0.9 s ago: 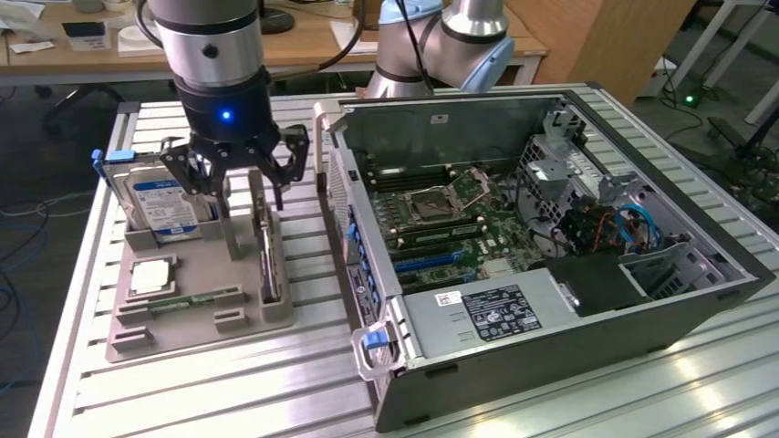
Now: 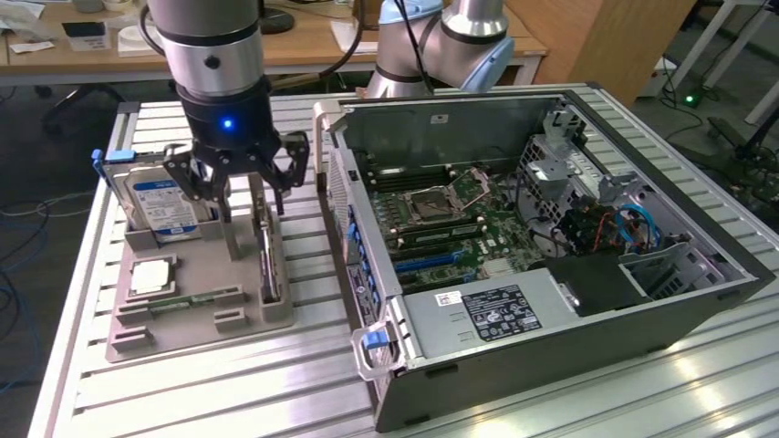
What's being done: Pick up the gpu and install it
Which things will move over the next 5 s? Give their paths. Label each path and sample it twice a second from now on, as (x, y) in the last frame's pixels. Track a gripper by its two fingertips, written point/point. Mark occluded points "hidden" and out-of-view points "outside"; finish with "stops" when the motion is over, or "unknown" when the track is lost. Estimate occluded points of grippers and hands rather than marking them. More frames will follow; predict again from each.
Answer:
gripper: (278, 211)/(230, 218) (278, 213)/(231, 220) (279, 216)/(231, 222) (279, 218)/(232, 224) (282, 219)/(235, 225) (284, 221)/(237, 227) (285, 224)/(238, 230) (285, 226)/(239, 232) stops

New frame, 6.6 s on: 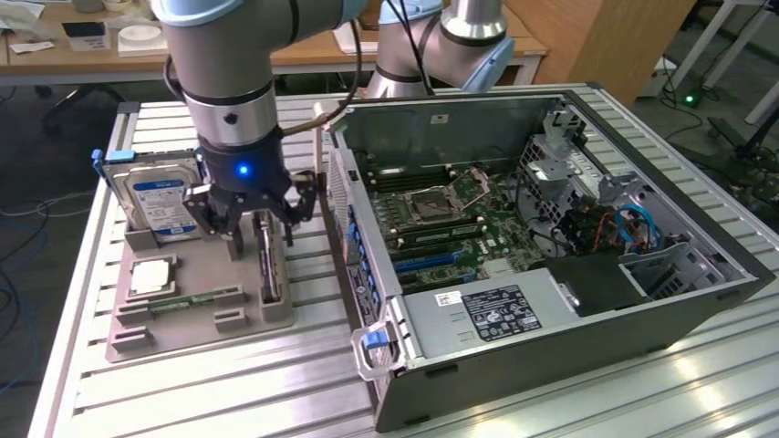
gripper: (288, 243)/(243, 249) (288, 245)/(244, 252) (289, 247)/(244, 254) (289, 248)/(245, 255) (289, 251)/(245, 257) (289, 253)/(246, 260) (289, 253)/(246, 260) (289, 255)/(247, 261) (290, 256)/(247, 262) (287, 256)/(250, 262) (281, 259)/(257, 262)

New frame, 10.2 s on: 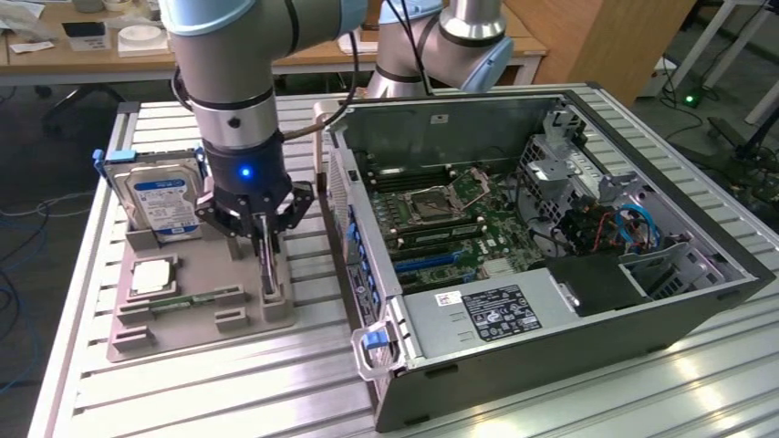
graphics card: (264, 235) (264, 231) (263, 227) (262, 222) (261, 217) (260, 210) (259, 204) (258, 198) (257, 192) (256, 185) (255, 179)
gripper: (275, 250)/(260, 253) (274, 247)/(259, 250) (274, 243)/(259, 246) (273, 238)/(258, 240) (272, 232)/(257, 234) (271, 227)/(256, 229) (271, 221)/(254, 223) (270, 215)/(253, 217) (269, 209)/(252, 211) (268, 203)/(251, 205) (267, 197)/(250, 199)

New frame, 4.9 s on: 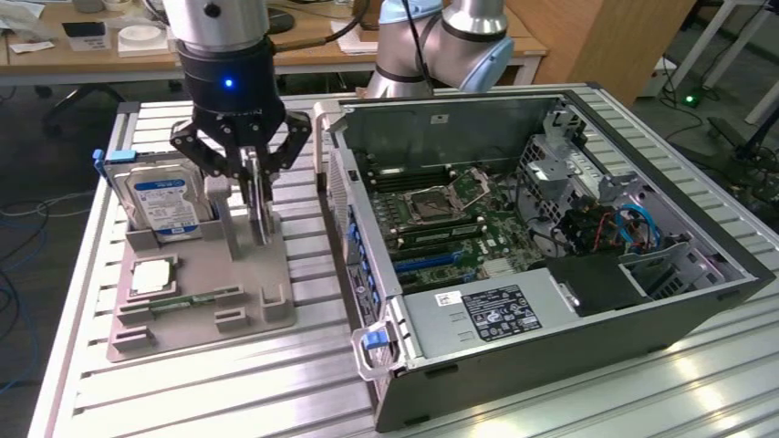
graphics card: (256, 180) (254, 173) (253, 167) (252, 160) (251, 152) (250, 145) (248, 138) (247, 133) (247, 131) (247, 129) (245, 122)
gripper: (267, 198)/(250, 200) (266, 192)/(249, 194) (265, 187)/(248, 188) (264, 180)/(247, 182) (263, 173)/(245, 175) (262, 167)/(244, 169) (261, 160)/(243, 162) (260, 153)/(241, 155) (260, 152)/(241, 154) stops

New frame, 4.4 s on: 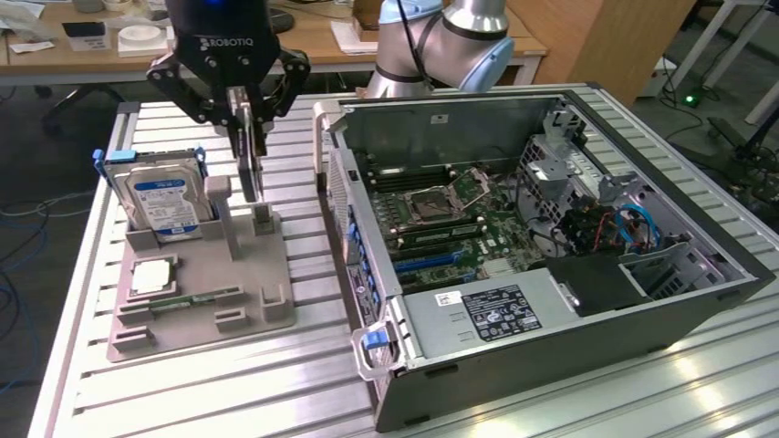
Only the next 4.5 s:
graphics card: (247, 130) (245, 123) (245, 120) (245, 118) (248, 118) (252, 117) (255, 117) (259, 117) (262, 117) (265, 117)
gripper: (260, 153)/(241, 154) (260, 148)/(240, 150) (259, 143)/(239, 145) (259, 143)/(239, 145) (261, 143)/(241, 145) (265, 143)/(246, 144) (269, 142)/(250, 144) (273, 142)/(253, 144) stops

